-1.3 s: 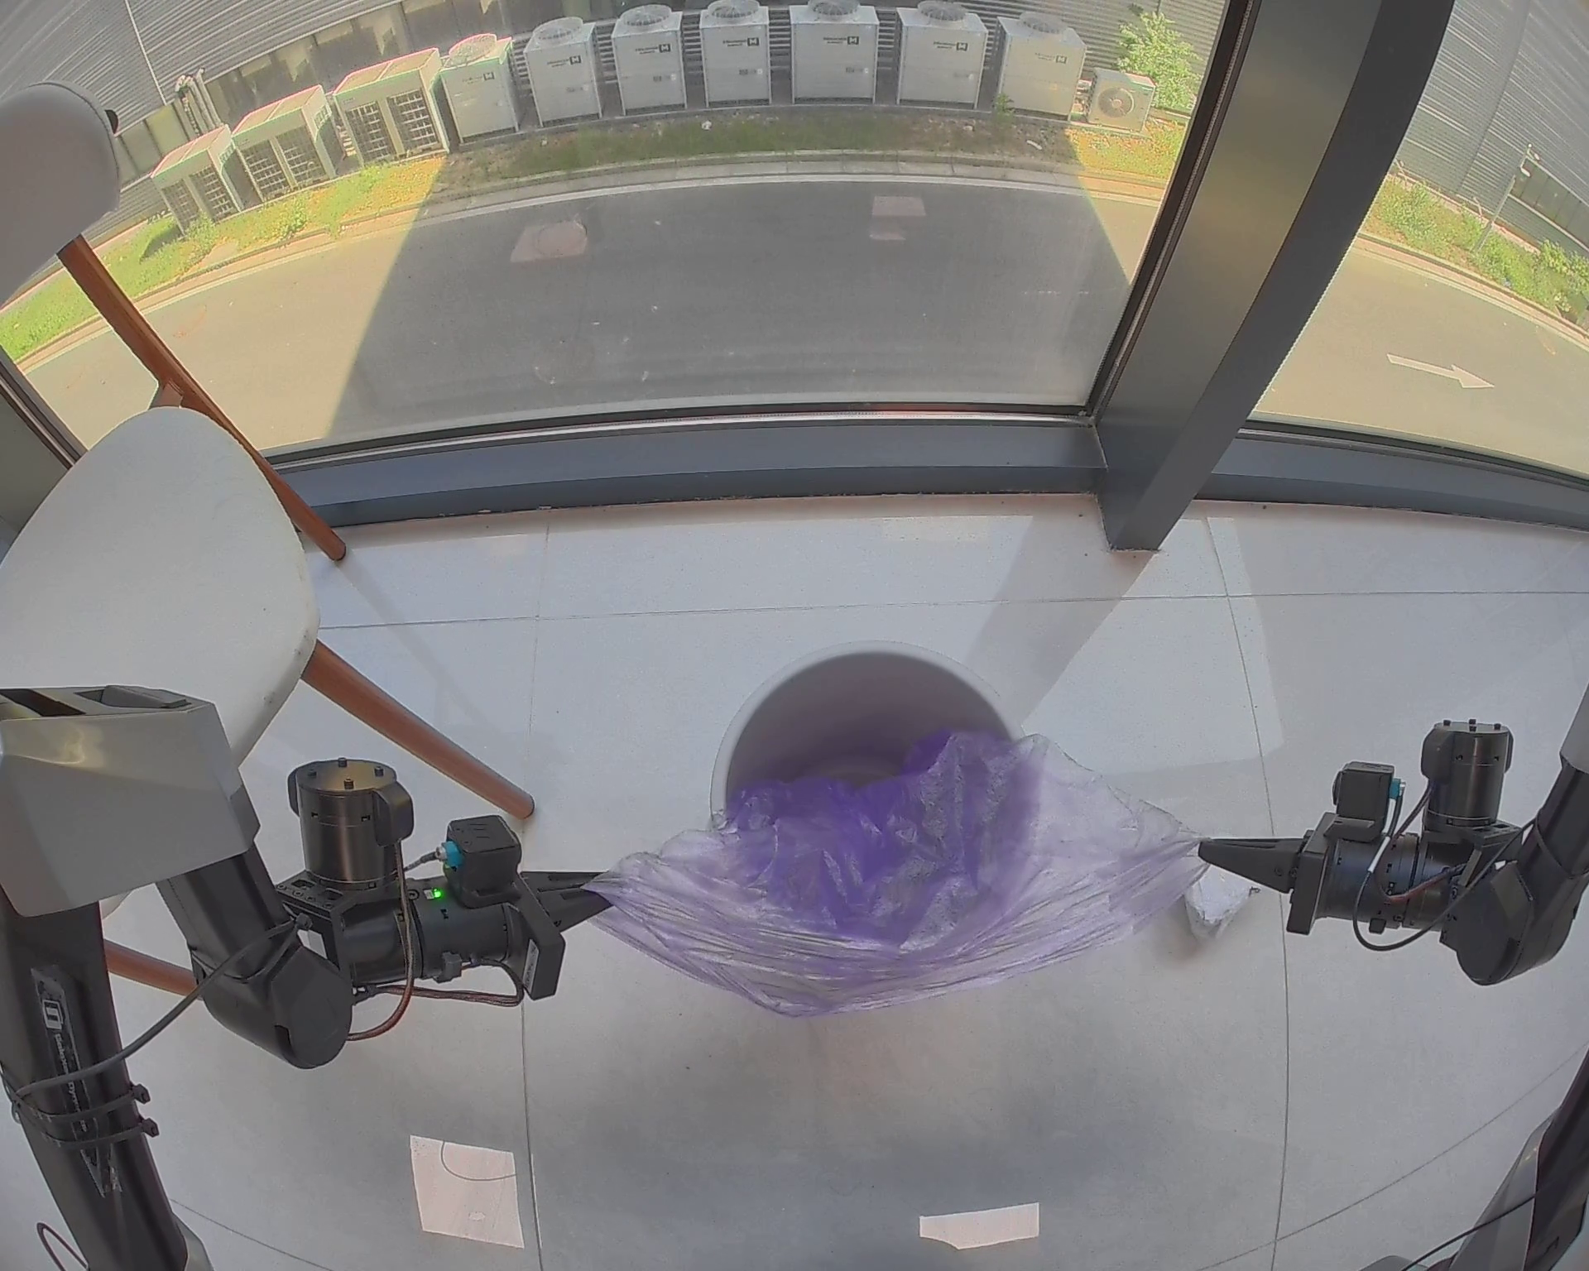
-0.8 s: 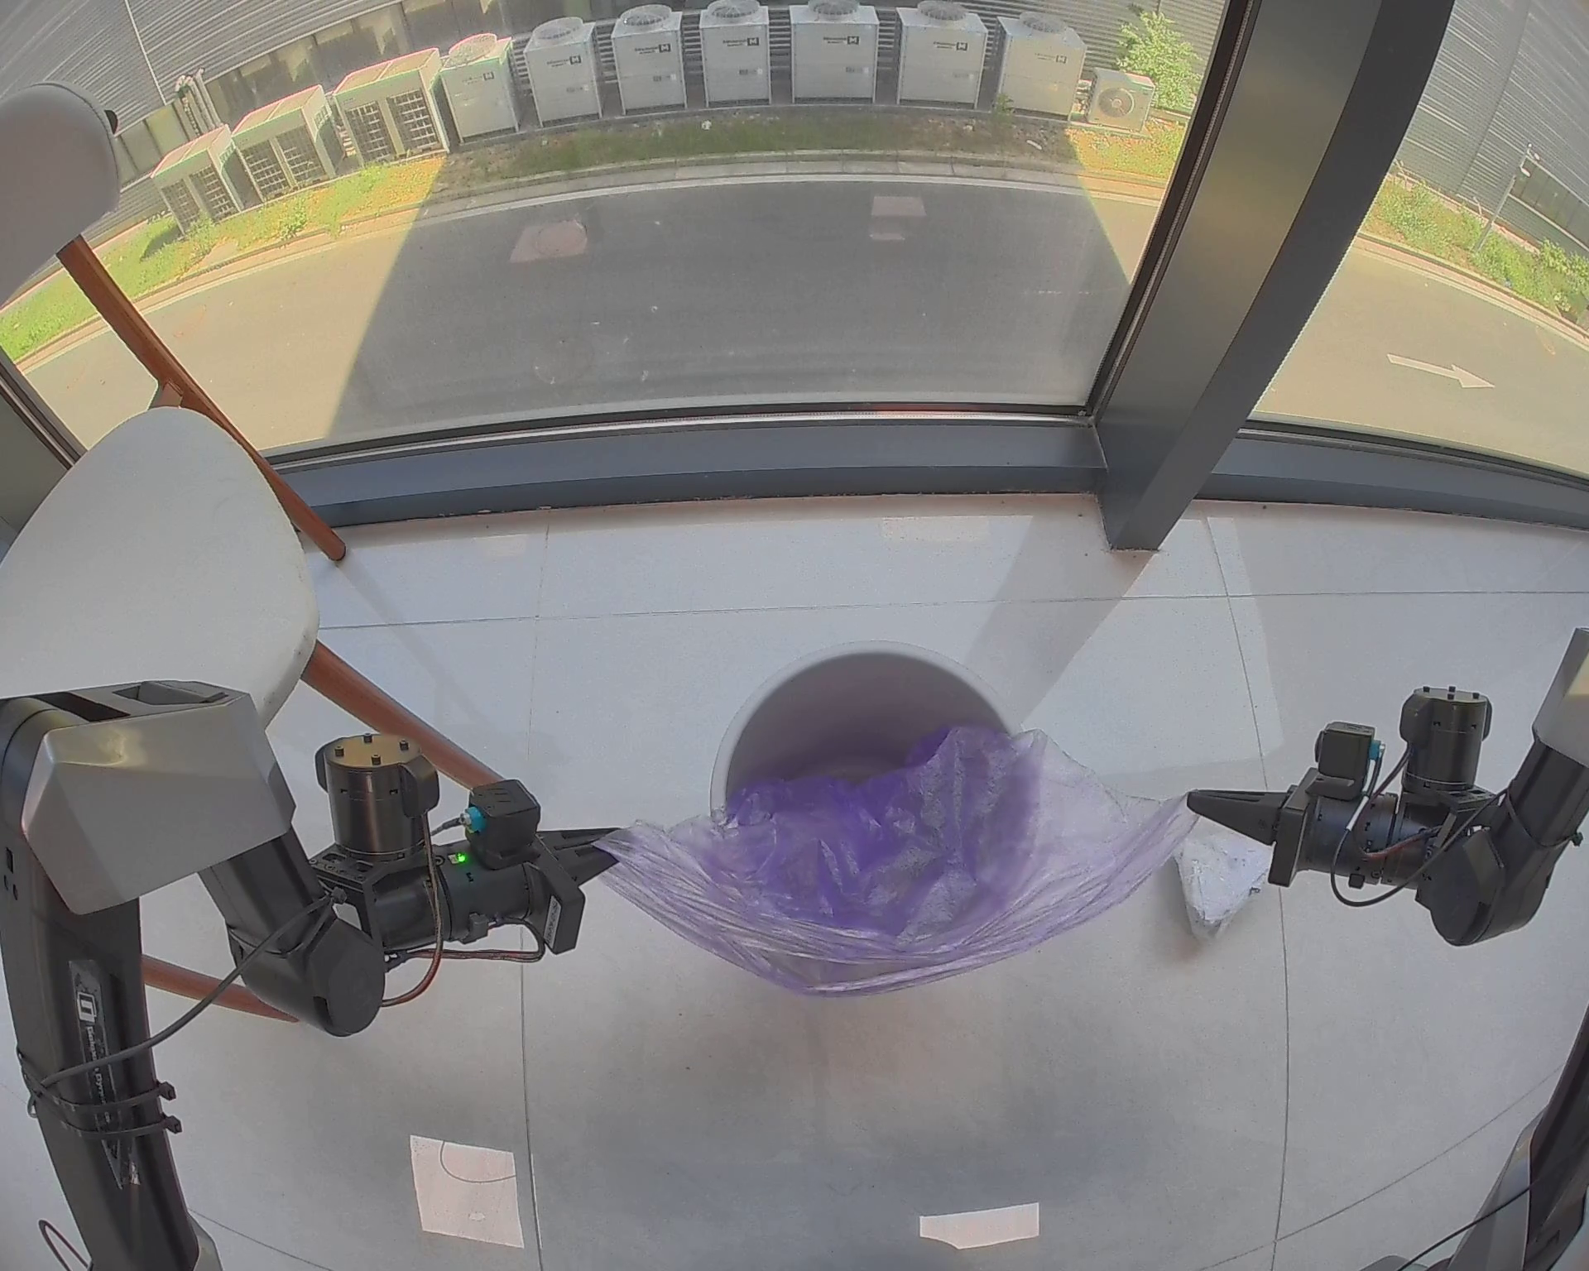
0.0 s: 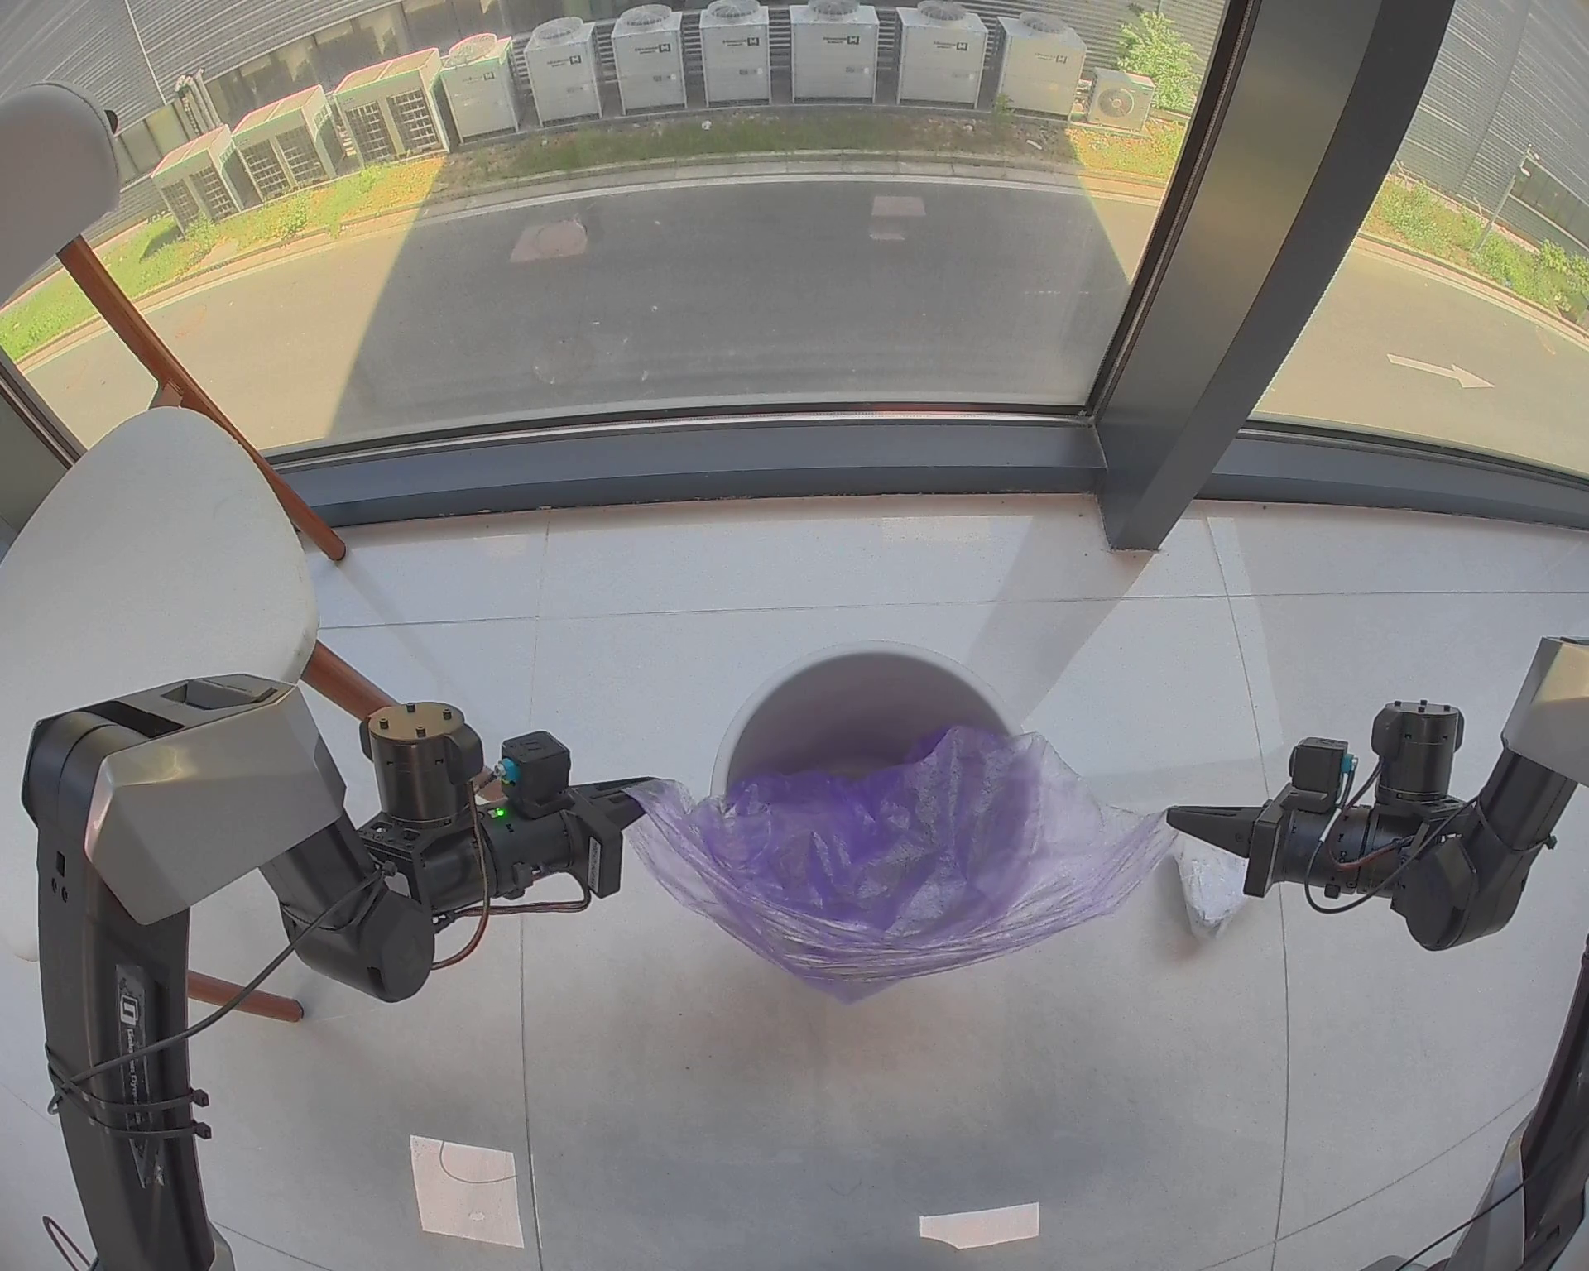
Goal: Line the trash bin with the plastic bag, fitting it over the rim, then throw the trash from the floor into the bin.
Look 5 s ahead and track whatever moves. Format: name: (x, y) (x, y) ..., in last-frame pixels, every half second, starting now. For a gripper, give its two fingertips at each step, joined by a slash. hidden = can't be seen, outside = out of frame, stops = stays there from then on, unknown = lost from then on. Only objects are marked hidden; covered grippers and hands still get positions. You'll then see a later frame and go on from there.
robot's left gripper: (653, 783)/(657, 786) (646, 824)/(651, 827) (627, 799)/(632, 802) (633, 810)/(637, 813) (626, 849)/(631, 852) (620, 823)/(624, 826) (621, 825)/(625, 828) (646, 778)/(651, 780) (676, 753)/(680, 750) (701, 723)/(702, 718) (696, 912)/(701, 911)
robot's right gripper: (1174, 821)/(1176, 819) (1166, 843)/(1168, 841) (1168, 816)/(1170, 813) (1161, 807)/(1164, 806) (1171, 869)/(1173, 867) (1153, 843)/(1155, 841) (1136, 836)/(1139, 834) (1157, 783)/(1160, 782) (1156, 803)/(1159, 801) (1169, 804)/(1172, 802) (1159, 773)/(1162, 771)

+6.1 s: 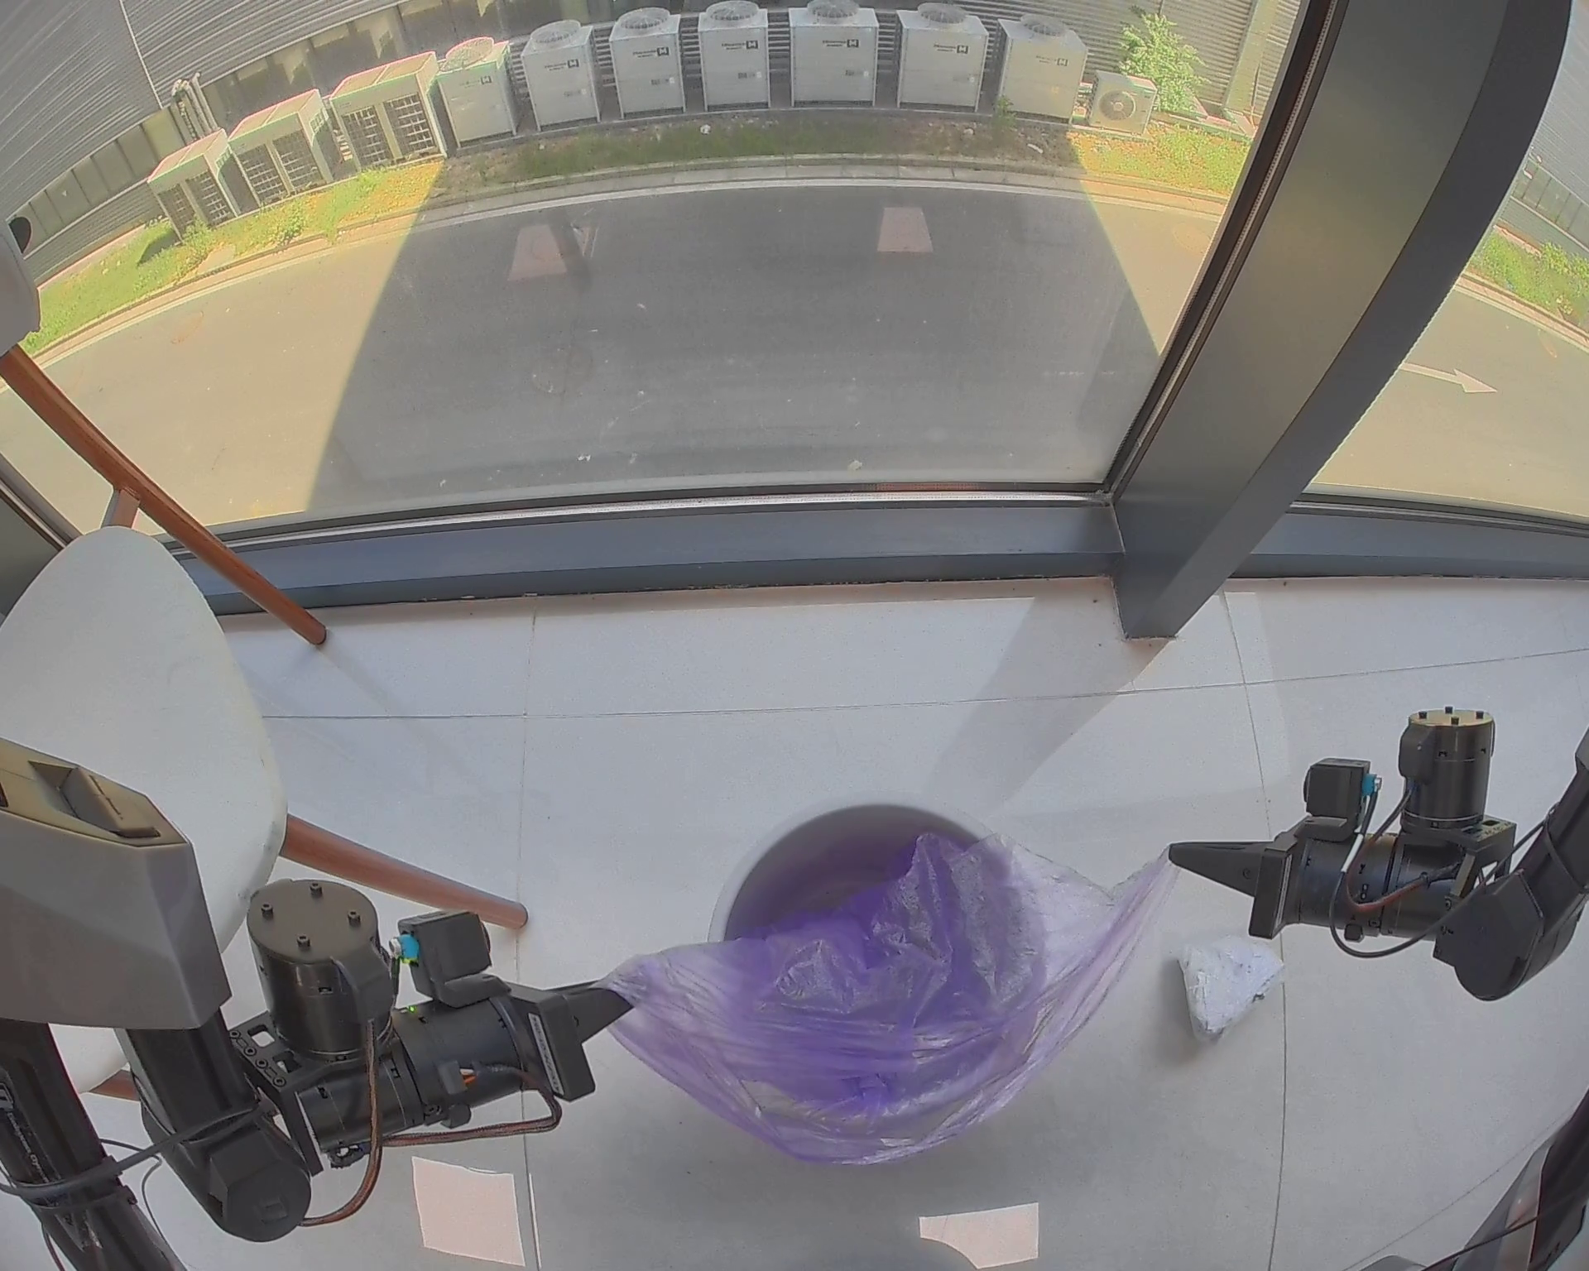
purple plastic bag: (889, 1003) (892, 1005) (889, 1004) (881, 1003) (879, 999) (876, 995) (871, 989) (863, 984) (857, 976) (862, 966) (881, 943)
robot's left gripper: (634, 979)/(639, 980) (622, 1012)/(627, 1012) (591, 1002)/(597, 1002) (585, 998)/(591, 999) (589, 940)/(596, 940) (545, 934)/(673, 933) (529, 928)/(658, 924) (518, 936)/(646, 931) (524, 942)/(654, 940) (543, 952)/(674, 954) (546, 964)/(679, 970)
robot's right gripper: (1175, 858)/(1178, 856) (1199, 916)/(1261, 901) (1141, 1031)/(1199, 1016) (928, 1053)/(1015, 1047) (891, 1089)/(985, 1083) (875, 1073)/(973, 1079) (886, 1027)/(985, 1041) (869, 941)/(966, 965) (915, 920)/(920, 921) (888, 794)/(893, 795) (855, 709)/(859, 710)

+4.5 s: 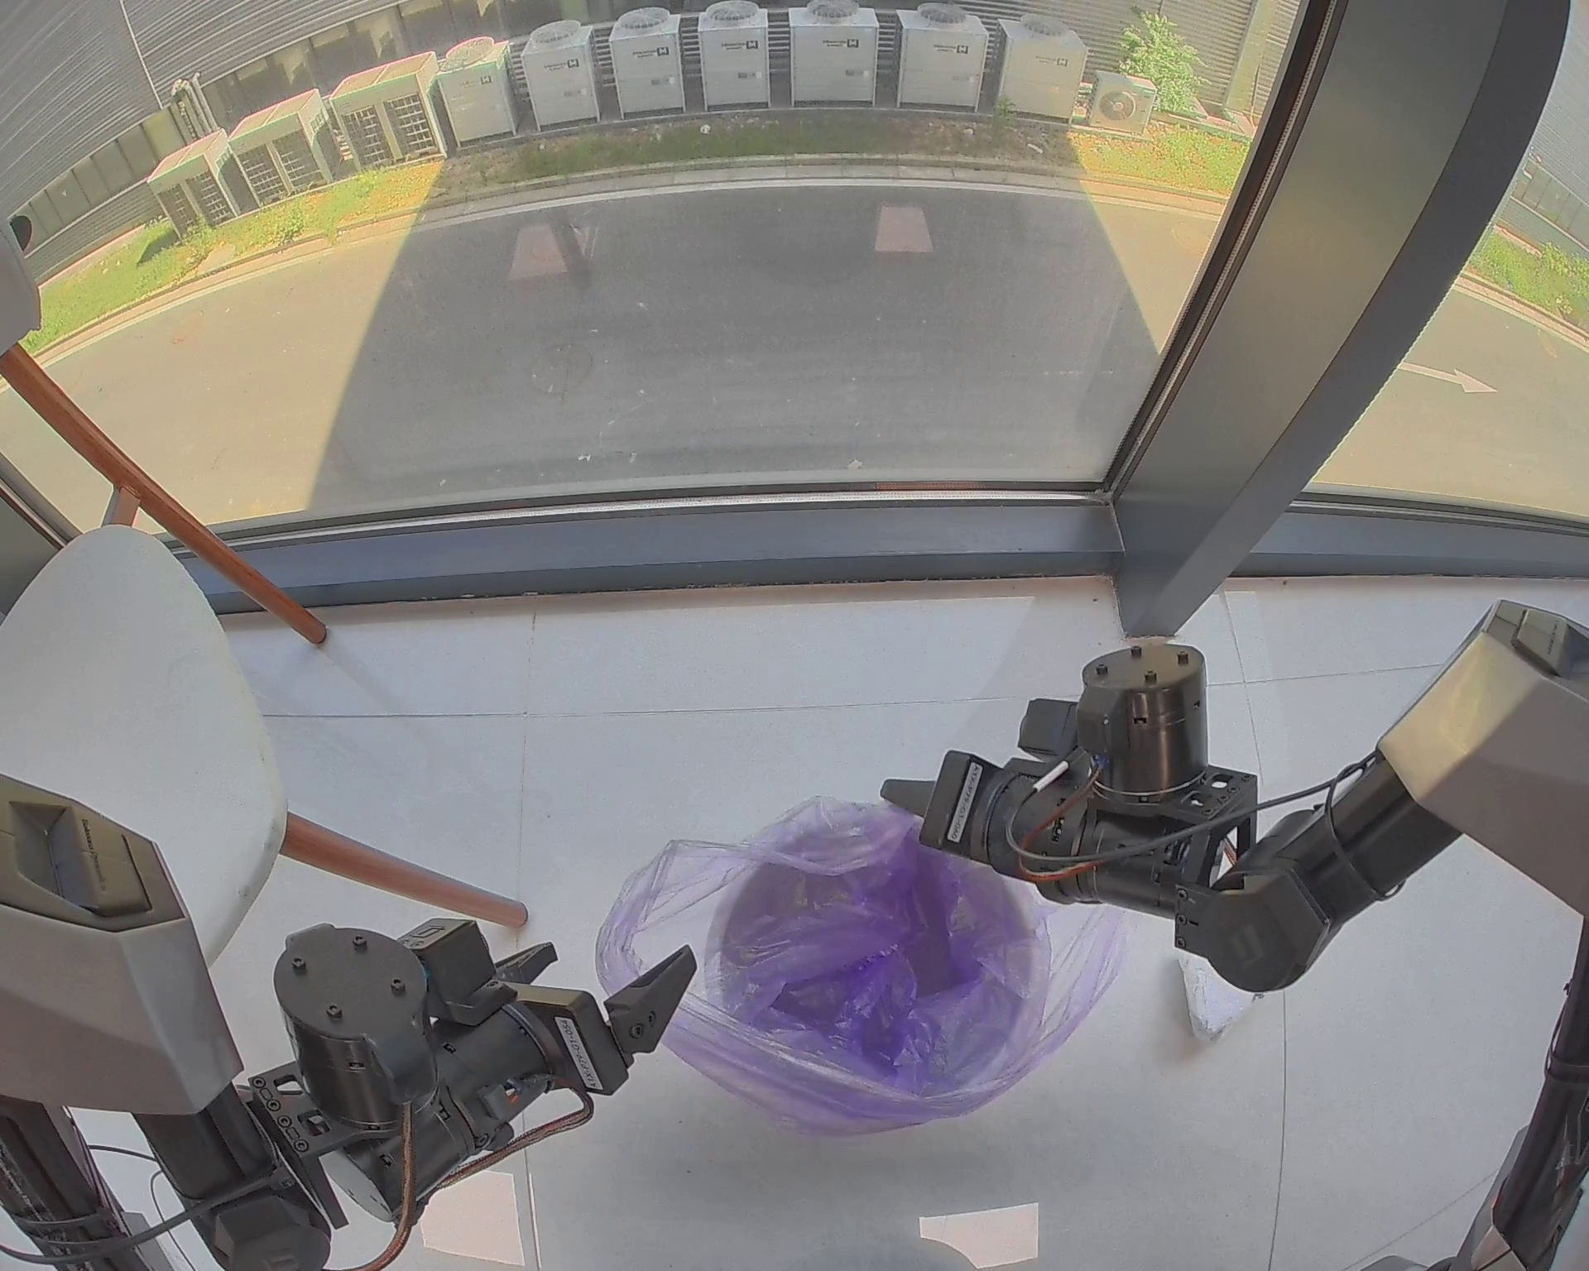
purple plastic bag: (862, 966) (881, 943) (887, 936) (889, 928) (894, 924) (849, 891) (838, 886) (833, 884) (833, 892) (836, 906) (839, 921)
robot's left gripper: (543, 952)/(674, 954) (546, 964)/(679, 970) (541, 969)/(674, 977) (525, 947)/(654, 950) (538, 948)/(668, 968) (584, 955)/(720, 974) (559, 957)/(700, 995) (500, 892)/(639, 945) (507, 884)/(640, 931) (523, 875)/(652, 915) (569, 948)/(577, 950)
robot's right gripper: (888, 794)/(893, 795) (855, 709)/(859, 710) (821, 670)/(878, 700) (845, 635)/(940, 697) (1043, 843)/(1133, 883) (1068, 881)/(1164, 896) (1044, 857)/(1145, 871) (1033, 878)/(1136, 889) (1009, 911)/(1113, 919) (969, 891)/(1070, 900) (1032, 965)/(1037, 965)

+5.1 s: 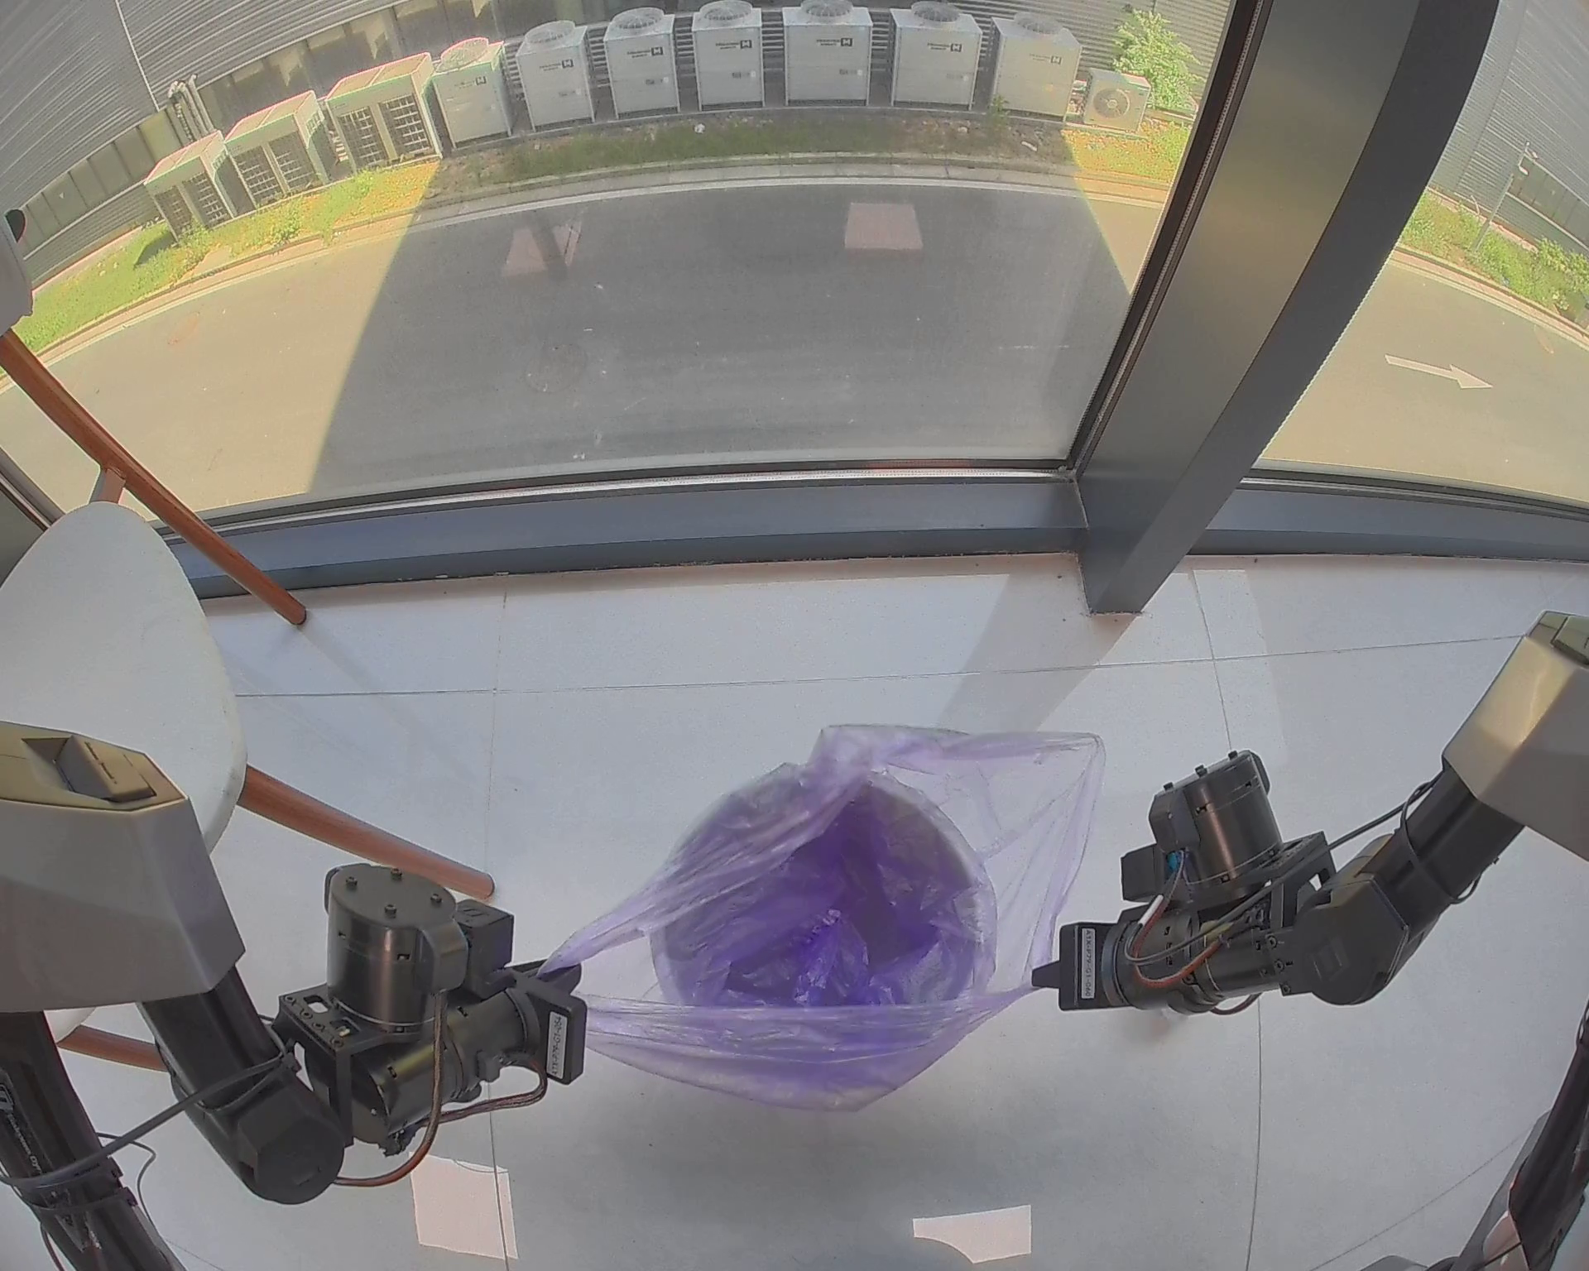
purple plastic bag: (839, 924) (853, 957) (852, 981) (841, 985) (830, 981) (824, 973) stops
robot's left gripper: (561, 966)/(568, 968) (542, 1037)/(549, 1040) (557, 1060)/(563, 1065) (508, 1049)/(514, 1053) (522, 1053)/(528, 1057) (541, 954)/(547, 957) (519, 921)/(612, 968) (536, 939)/(631, 1005) (526, 926)/(629, 985) (539, 987)/(651, 1042) (559, 1000)/(677, 1055)
robot's right gripper: (1037, 980)/(1042, 980) (1034, 1047)/(1039, 1046) (1021, 1090)/(1026, 1088) (1026, 1128)/(1031, 1125) (1022, 1092)/(1027, 1090) (1061, 1013)/(1066, 1012) (1042, 1057)/(1145, 1026) (1038, 1086)/(1135, 1047) (903, 997)/(1006, 1016) (823, 976)/(932, 1001) (846, 945)/(854, 948)

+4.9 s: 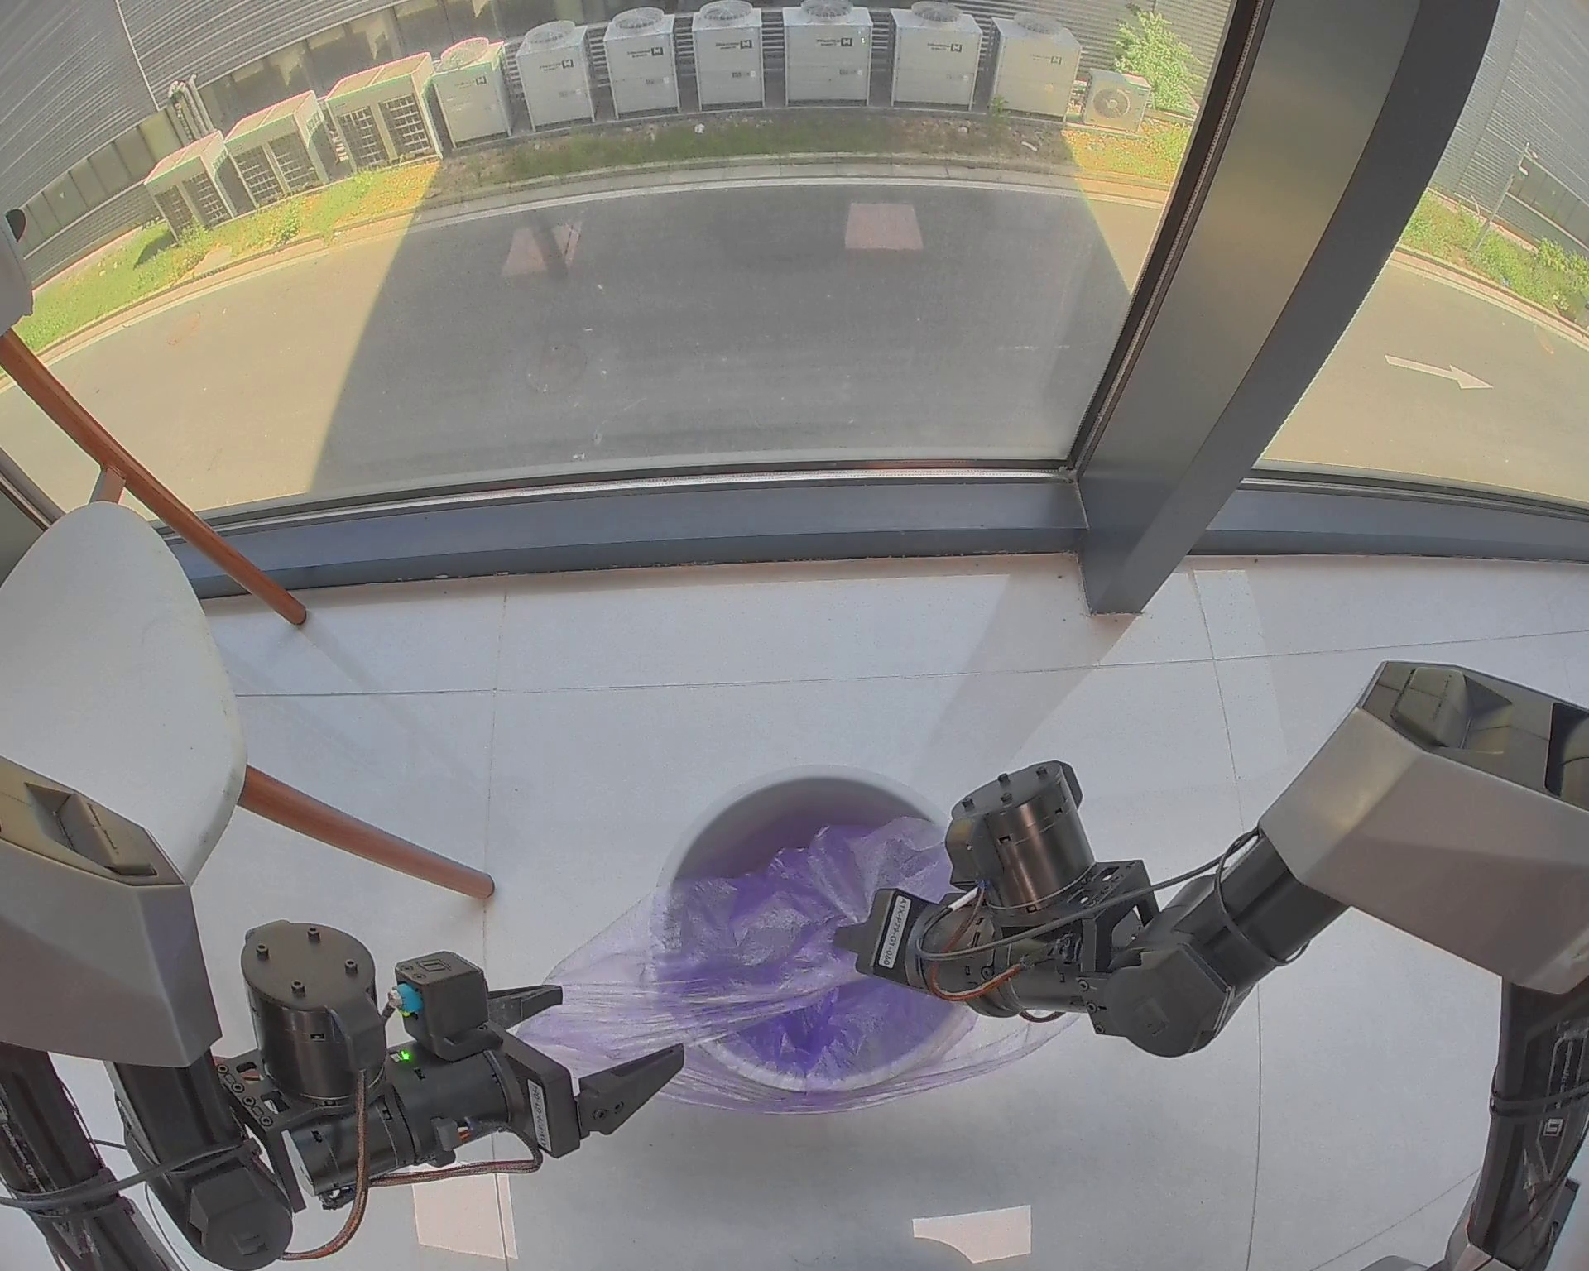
purple plastic bag: (819, 973) (814, 973) (827, 993) stops
robot's left gripper: (551, 995)/(669, 1049) (619, 1051)/(737, 1119) (616, 988)/(738, 1045) (617, 1013)/(740, 1034) (645, 1060)/(760, 1060) (672, 997)/(733, 915) (608, 964)/(722, 995) (557, 927)/(667, 996) (590, 915)/(694, 975) (648, 934)/(653, 937) (634, 919)/(639, 922)
robot's right gripper: (840, 940)/(870, 951) (842, 906)/(847, 908) (845, 825)/(850, 827) (837, 806)/(842, 808) (833, 780)/(838, 783) (776, 728)/(866, 785) (791, 718)/(887, 789) (812, 700)/(902, 795) (796, 705)/(890, 802) (812, 696)/(905, 795) (858, 692)/(949, 794)

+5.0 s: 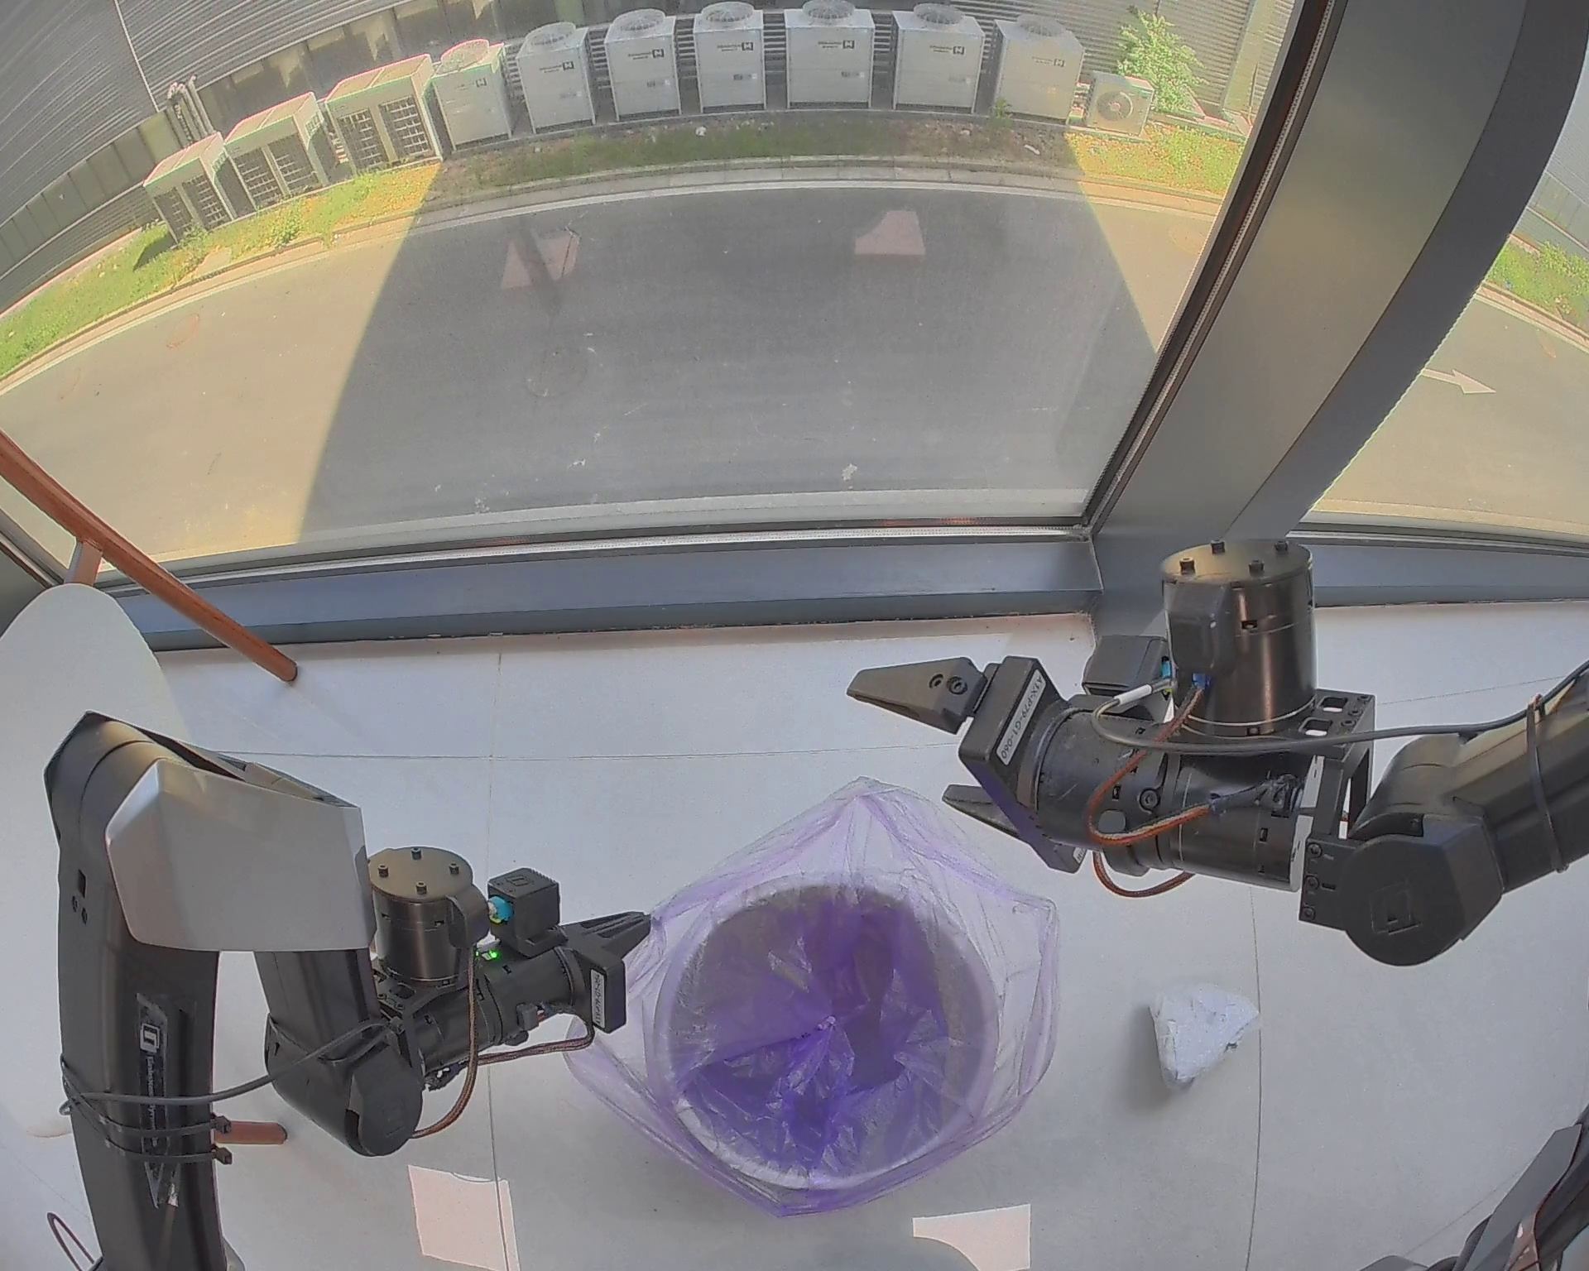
purple plastic bag: (827, 1005) (825, 1010) (825, 1011) (829, 1004) (827, 993) (819, 901) (815, 867) (814, 852) (812, 837) stops
robot's left gripper: (634, 919)/(639, 922) (647, 953)/(652, 955) (648, 950)/(654, 952) (576, 914)/(678, 943) (526, 915)/(631, 935) (496, 915)/(608, 937) (425, 832)/(535, 817) (442, 859)/(555, 856) (443, 865)/(558, 863) (447, 871)/(563, 869) (452, 877)/(569, 876)
robot's right gripper: (858, 692)/(949, 794) (1001, 803)/(1099, 860) (1021, 811)/(1117, 867) (1022, 810)/(1118, 866) (1024, 830)/(1120, 883) (1053, 895)/(1154, 902) (979, 886)/(1076, 899) (1023, 893)/(1027, 894) (1017, 924)/(1021, 924) (990, 918)/(993, 919) (994, 900)/(997, 900)

